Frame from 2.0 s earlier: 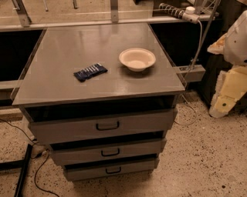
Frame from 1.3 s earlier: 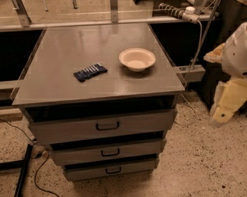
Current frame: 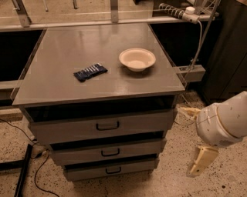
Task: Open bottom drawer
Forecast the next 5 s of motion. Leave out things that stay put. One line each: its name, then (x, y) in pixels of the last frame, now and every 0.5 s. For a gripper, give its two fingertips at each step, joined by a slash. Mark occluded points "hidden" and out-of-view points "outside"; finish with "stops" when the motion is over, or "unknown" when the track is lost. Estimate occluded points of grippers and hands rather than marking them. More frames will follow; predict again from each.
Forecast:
robot gripper with yellow fingers: (177, 109)/(189, 175) (171, 122)/(182, 183) (170, 131)/(179, 188) (171, 136)/(178, 191) (172, 142)/(178, 194) (166, 147)/(172, 195) (156, 156)/(162, 195) (151, 157)/(155, 195) (149, 155)/(152, 195) (148, 154)/(149, 193) (147, 155)/(148, 191)

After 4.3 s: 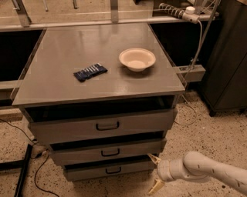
robot gripper with yellow fingers: (148, 154)/(149, 194) (147, 155)/(148, 192) (146, 155)/(147, 190) (146, 155)/(147, 188) (148, 155)/(147, 189) (147, 155)/(146, 188) (144, 155)/(143, 188) (141, 155)/(141, 187) (139, 155)/(139, 187) (139, 156)/(139, 185) (139, 156)/(138, 182)

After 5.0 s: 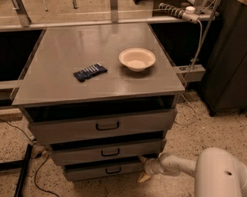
grey drawer with black handle: (111, 168) (111, 169) (111, 171) (111, 172) (111, 171) (111, 172) (111, 173) (111, 175) stops
robot gripper with yellow fingers: (139, 156)/(138, 182) (138, 159)/(138, 178) (138, 161)/(138, 174) (137, 163)/(137, 172) (137, 163)/(137, 172) (138, 162)/(137, 173) (140, 162)/(139, 177) (140, 169)/(140, 179) (140, 171)/(140, 180) (141, 172)/(141, 181) (141, 171)/(141, 184)

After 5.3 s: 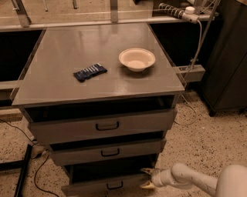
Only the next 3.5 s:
grey drawer with black handle: (111, 177) (111, 178) (111, 179) (111, 181) stops
robot gripper with yellow fingers: (141, 169)/(141, 187) (145, 169)/(143, 192) (146, 173)/(144, 192) (146, 179)/(145, 191) (146, 182)/(145, 190) (146, 182)/(145, 190) (145, 179)/(144, 192) (145, 177)/(144, 194)

